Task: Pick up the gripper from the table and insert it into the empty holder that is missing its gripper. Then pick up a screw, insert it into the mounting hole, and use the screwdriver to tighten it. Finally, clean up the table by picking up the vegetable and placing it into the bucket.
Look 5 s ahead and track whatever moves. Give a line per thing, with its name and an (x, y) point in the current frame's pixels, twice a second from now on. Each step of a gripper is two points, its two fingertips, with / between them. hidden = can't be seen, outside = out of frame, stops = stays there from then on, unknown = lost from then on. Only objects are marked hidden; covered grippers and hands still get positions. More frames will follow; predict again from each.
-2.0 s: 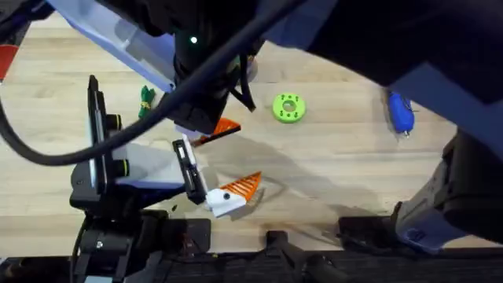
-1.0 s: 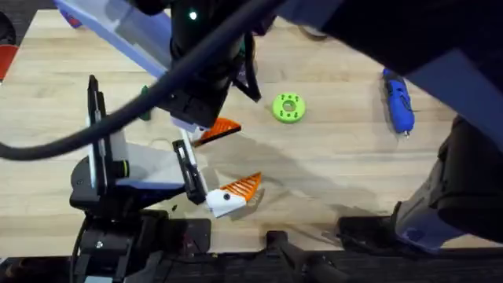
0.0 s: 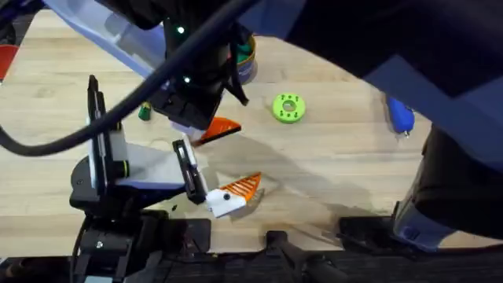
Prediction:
robot's right gripper: (194, 120)/(194, 120) (194, 122)/(194, 122) (193, 123)/(193, 123) (198, 122)/(198, 122) (197, 120)/(197, 120) (196, 124)/(196, 124) (196, 124)/(196, 124) (194, 134)/(213, 92) (187, 132)/(209, 89) (197, 113)/(233, 67) (240, 109)/(278, 75)

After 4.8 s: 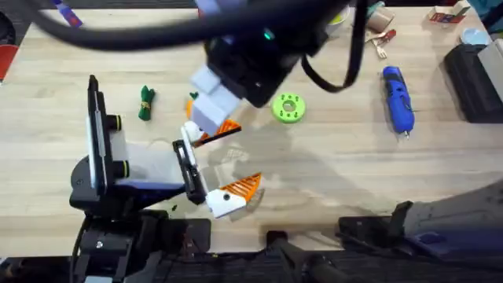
blue electric screwdriver: (398, 101) (398, 101) (398, 101) (398, 101) (398, 101) (398, 101) (398, 101) (398, 101) (398, 100) (398, 86) (392, 49)
small black screw: (202, 128) (202, 128) (202, 128) (205, 138) (210, 150) stops
robot's left gripper: (243, 130)/(262, 173) (243, 130)/(262, 173) (243, 130)/(262, 173) (243, 130)/(262, 173) (252, 150)/(252, 150) stops
robot's right gripper: (216, 111)/(253, 71) (273, 97)/(314, 72) (314, 95)/(360, 78) (362, 107)/(411, 101) (374, 112)/(424, 111) (395, 84)/(441, 92) (393, 77)/(430, 80) (387, 85)/(421, 84) (390, 90)/(399, 90) (394, 89)/(394, 89) outside

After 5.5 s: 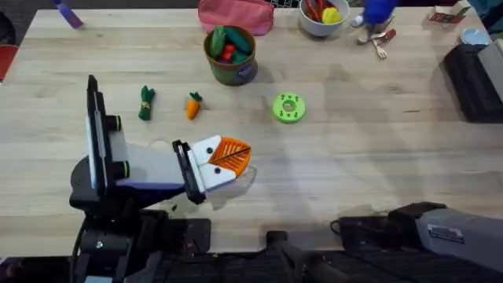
blue electric screwdriver: (380, 2) (293, 18) (222, 51) (170, 67) (158, 66) (158, 68) (161, 68) (161, 70) (160, 74) stops
robot's right gripper: outside outside (203, 2)/(203, 2) (144, 45)/(144, 45) (133, 54)/(133, 54) (135, 56)/(135, 56) (139, 53)/(139, 53) (141, 61)/(141, 61) (141, 64)/(141, 64) (144, 68)/(144, 68) (147, 69)/(147, 69)

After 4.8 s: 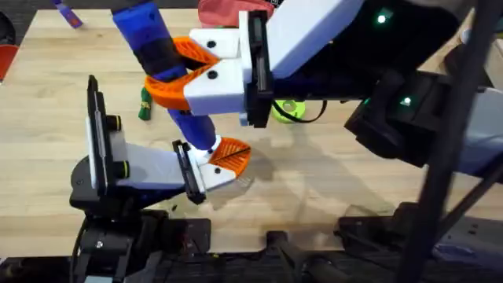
blue electric screwdriver: (165, 76) (163, 74) (158, 61) (253, 43) (357, 74) (376, 88) (366, 105) (364, 109) stops
small black screw: (210, 150) (210, 150) (210, 150) (210, 150) (210, 150) (210, 150) (210, 150) (210, 150) (190, 117) (101, 78) hidden
robot's left gripper: (252, 150)/(252, 150) (252, 150)/(252, 150) (252, 150)/(252, 150) (252, 150)/(252, 150) (252, 150)/(252, 150) (252, 150)/(252, 150) (252, 150)/(252, 150) (252, 150)/(252, 150) (233, 114)/(258, 154) (156, 79)/(205, 96) (140, 68)/(188, 74)
robot's right gripper: (147, 69)/(147, 69) (147, 69)/(147, 69) (135, 48)/(135, 48) (175, 27)/(175, 27) (341, 72)/(341, 72) (352, 74)/(352, 74) (350, 105)/(350, 105) (343, 104)/(360, 73) (351, 49)/(399, 38) (368, 59)/(419, 55) (367, 65)/(418, 61)

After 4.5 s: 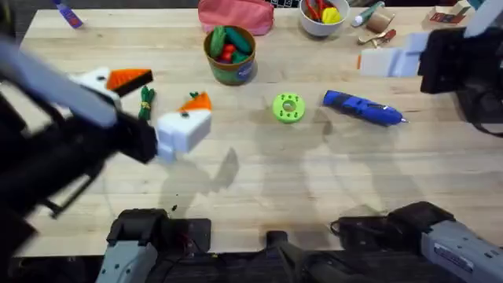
orange toy carrot: (193, 106) (193, 106) (193, 106) (193, 106) (191, 102) (189, 74) (195, 26) (211, 39) (228, 53) stops
robot's left gripper: (156, 79)/(205, 96) (140, 68)/(188, 74) (163, 92)/(199, 92) (180, 107)/(212, 110) (196, 109)/(196, 109) (190, 72)/(190, 72) (207, 26)/(207, 26) (212, 43)/(245, 43) (165, 33)/(210, 35) (107, 95)/(151, 85) (121, 101)/(157, 94)

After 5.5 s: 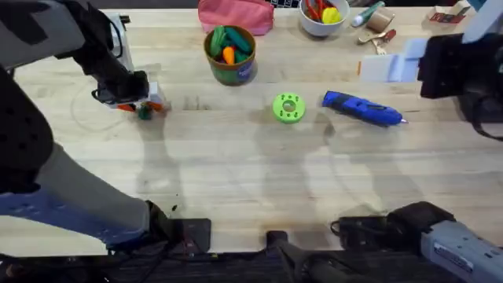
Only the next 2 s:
green toy asparagus bundle: (146, 103) (144, 88) (140, 22) (219, 17) (232, 38)
robot's left gripper: (138, 110)/(156, 107) (150, 108)/(150, 108) (145, 25)/(145, 25) (227, 17)/(227, 17) (232, 35)/(261, 38)

